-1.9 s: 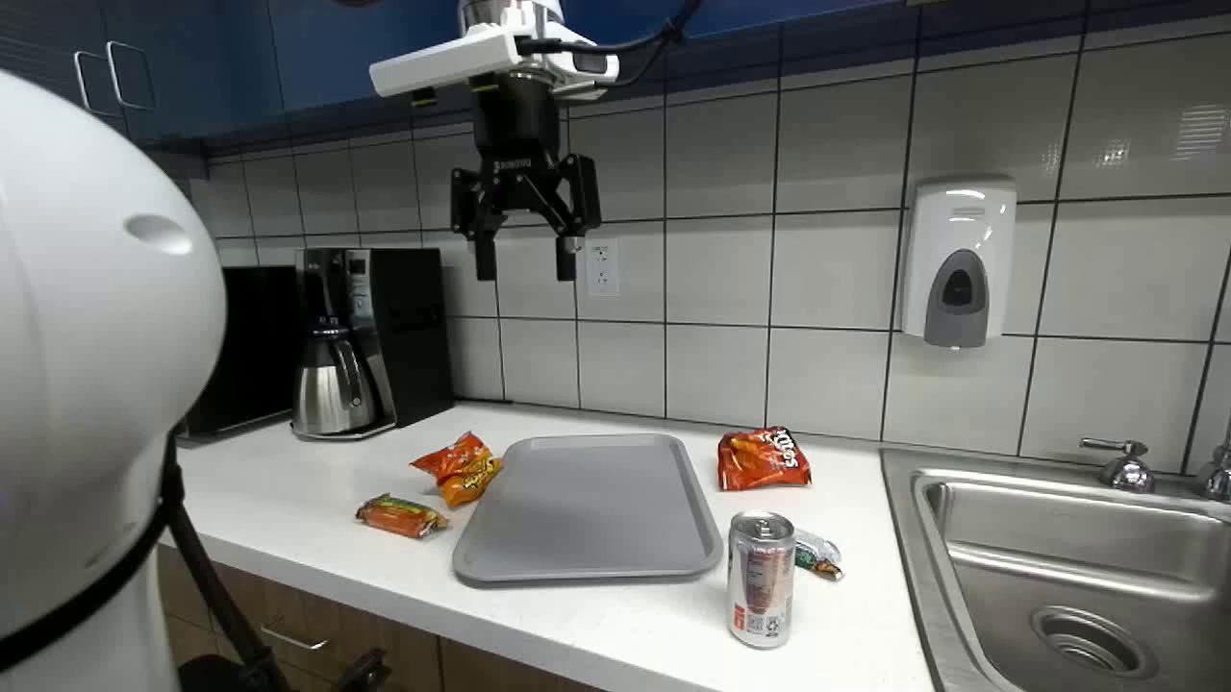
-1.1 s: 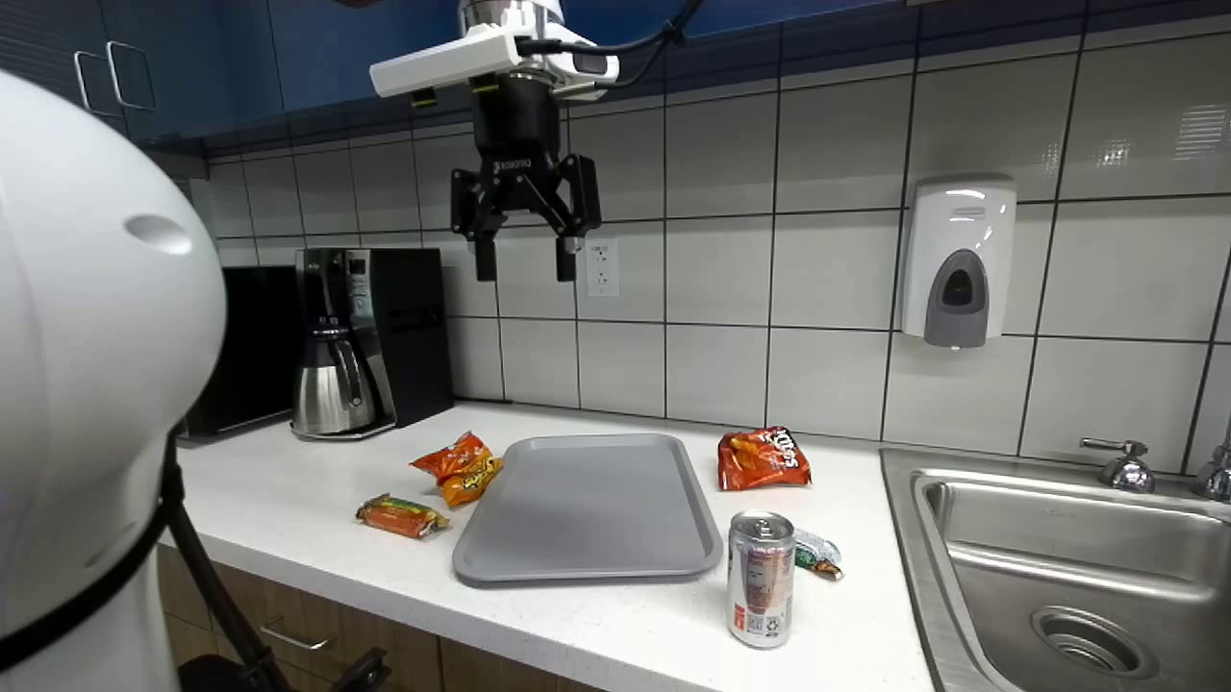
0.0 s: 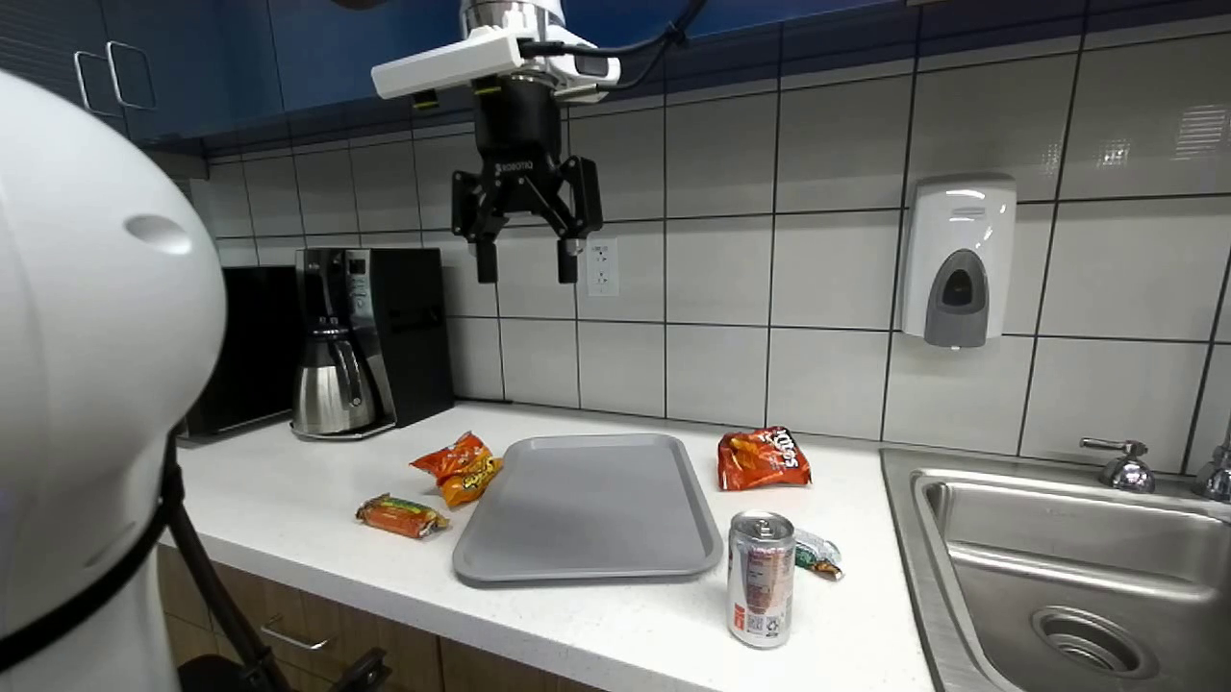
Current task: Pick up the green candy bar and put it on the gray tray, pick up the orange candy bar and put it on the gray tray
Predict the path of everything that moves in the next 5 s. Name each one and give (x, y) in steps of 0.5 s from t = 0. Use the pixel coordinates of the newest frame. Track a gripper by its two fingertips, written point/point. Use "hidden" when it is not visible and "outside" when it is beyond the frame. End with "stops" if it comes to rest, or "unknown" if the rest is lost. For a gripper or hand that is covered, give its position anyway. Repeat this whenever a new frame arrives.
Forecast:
gripper: (570, 283)/(493, 283) (592, 299)/(511, 298) (628, 329)/(547, 325) (668, 350)/(590, 345) (702, 374)/(627, 369) (731, 400)/(664, 390) (751, 428)/(702, 411) (767, 450)/(738, 427) (769, 471)/(760, 444) (770, 491)/(771, 464) (777, 500)/(779, 473)

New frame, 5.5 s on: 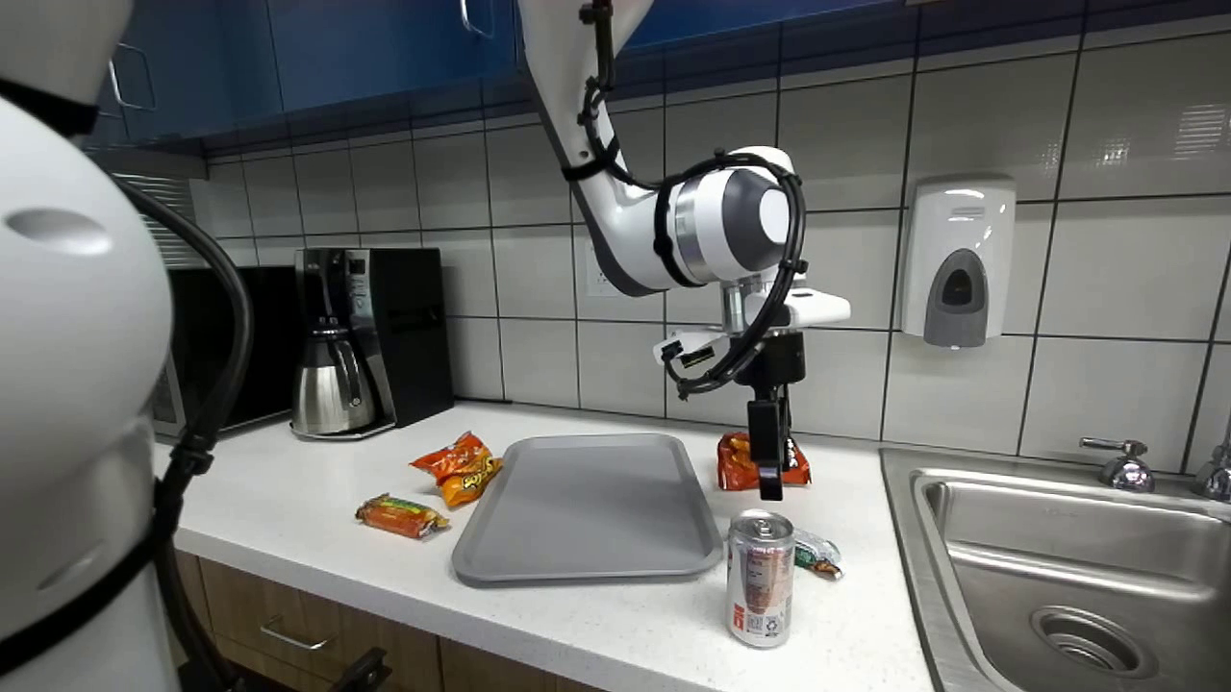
green candy bar: (794, 550) (794, 550) (794, 550) (794, 550) (794, 550) (794, 550) (794, 549) (794, 541) (788, 524) (766, 507) (731, 504)
gripper: (777, 500)/(779, 473) (774, 517)/(779, 489) (782, 533)/(792, 504) (791, 549)/(804, 520) (792, 551)/(809, 521) (784, 558)/(803, 528) (781, 561)/(799, 531) (787, 551)/(796, 537) (787, 534)/(795, 520) (768, 516)/(776, 502) (734, 513)/(739, 500)

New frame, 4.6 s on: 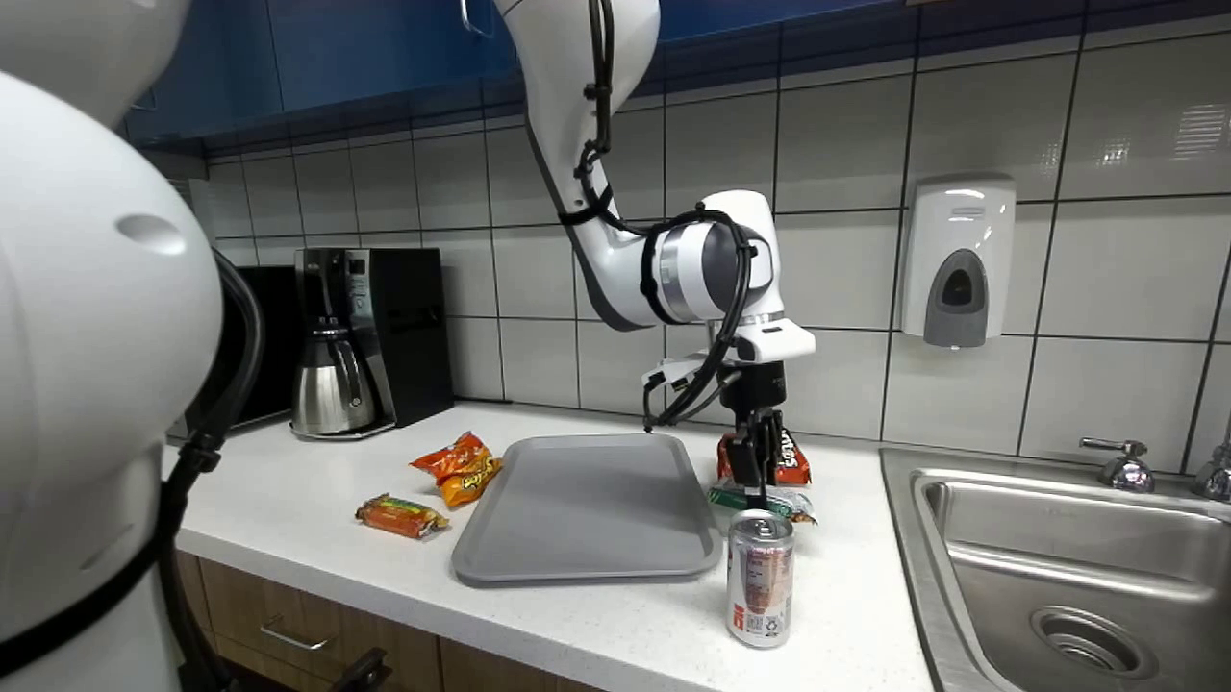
green candy bar: (762, 504) (724, 504) (684, 514) (658, 532) (650, 538) stops
gripper: (762, 514)/(769, 500) (726, 515)/(732, 501) (687, 525)/(691, 511) (658, 542)/(661, 526) (650, 548)/(656, 525) (654, 525)/(660, 492) (656, 496)/(661, 465) (655, 498)/(660, 466) (625, 488)/(629, 458) (573, 483)/(579, 452) (516, 484)/(526, 452)

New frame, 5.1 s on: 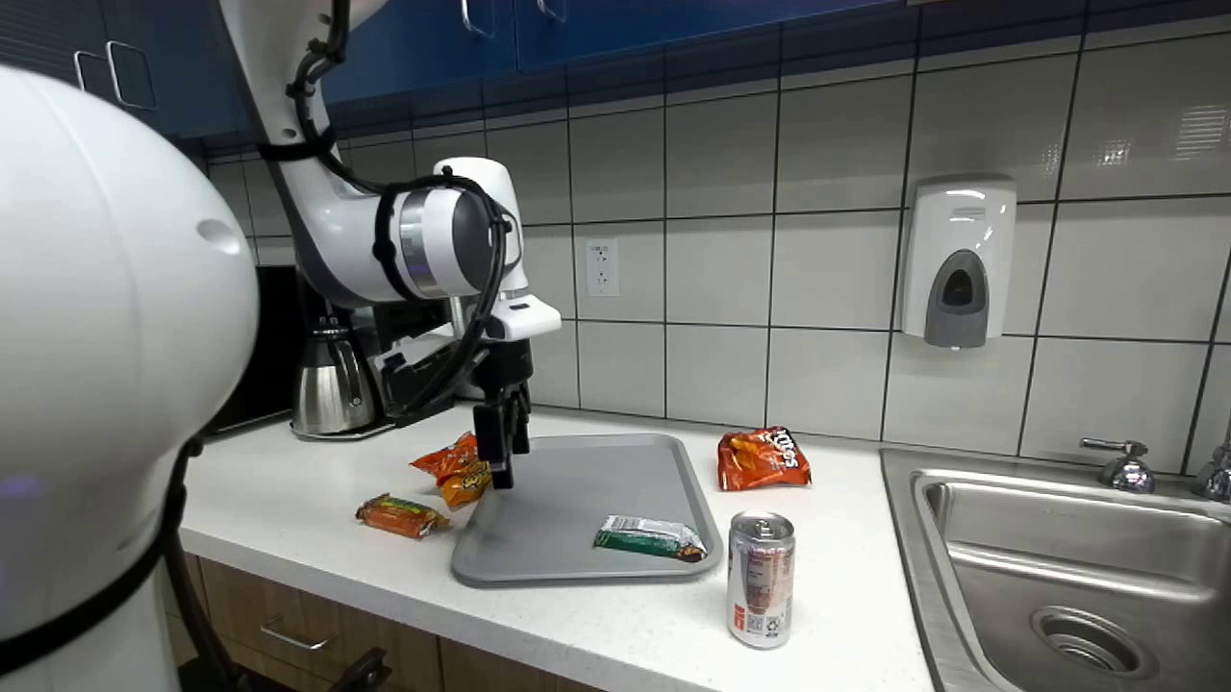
orange candy bar: (400, 515) (400, 515) (400, 515) (400, 515) (400, 515) (400, 515) (400, 515) (400, 514) (405, 498) (411, 475) (438, 462)
gripper: (508, 485)/(520, 453) (462, 490)/(478, 456) (422, 492)/(442, 458) (394, 511)/(417, 474) (373, 527)/(404, 491) (370, 530)/(405, 495) (375, 532)/(412, 499) (386, 527)/(405, 509) (388, 522)/(404, 507) (394, 489)/(409, 473) (428, 471)/(436, 455)

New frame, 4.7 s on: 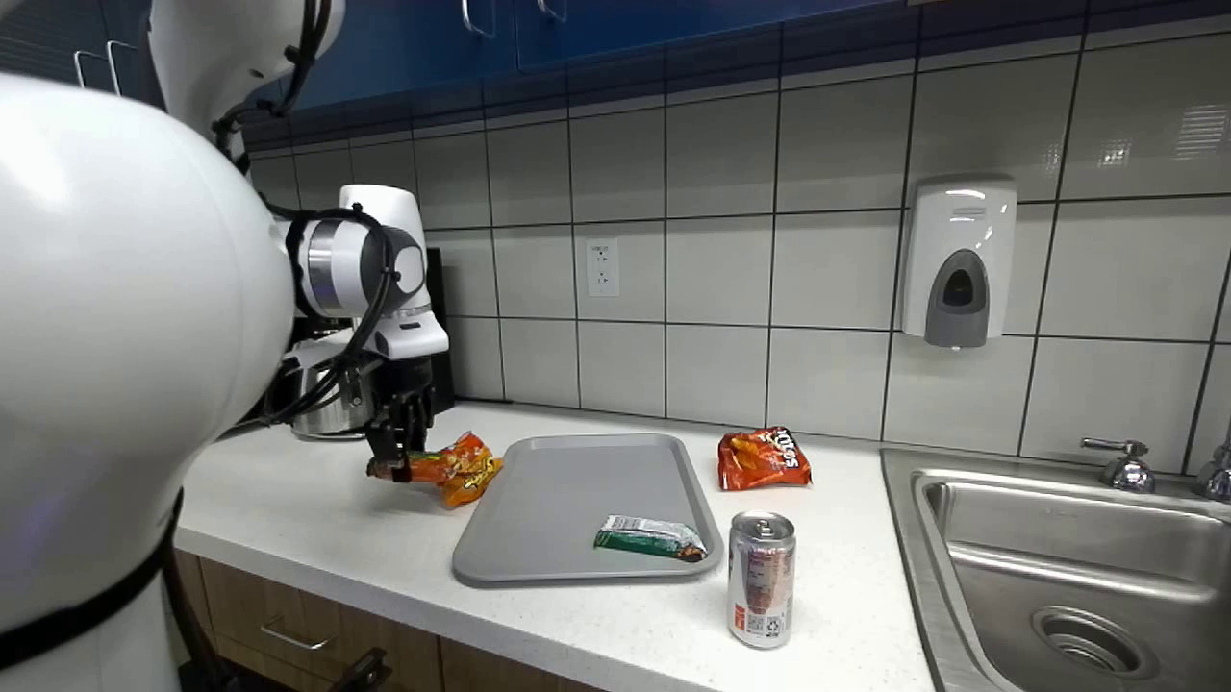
orange candy bar: (413, 467) (452, 459) (512, 457) (528, 470) (544, 485) (548, 507) (550, 529) stops
gripper: (403, 479)/(415, 464) (444, 470)/(450, 454) (503, 472)/(505, 456) (531, 482)/(528, 467) (540, 498)/(530, 484) (547, 521)/(535, 509) (549, 539)/(534, 527) (556, 528)/(527, 504) (559, 494)/(526, 470) (562, 480)/(518, 458) (574, 462)/(523, 444)

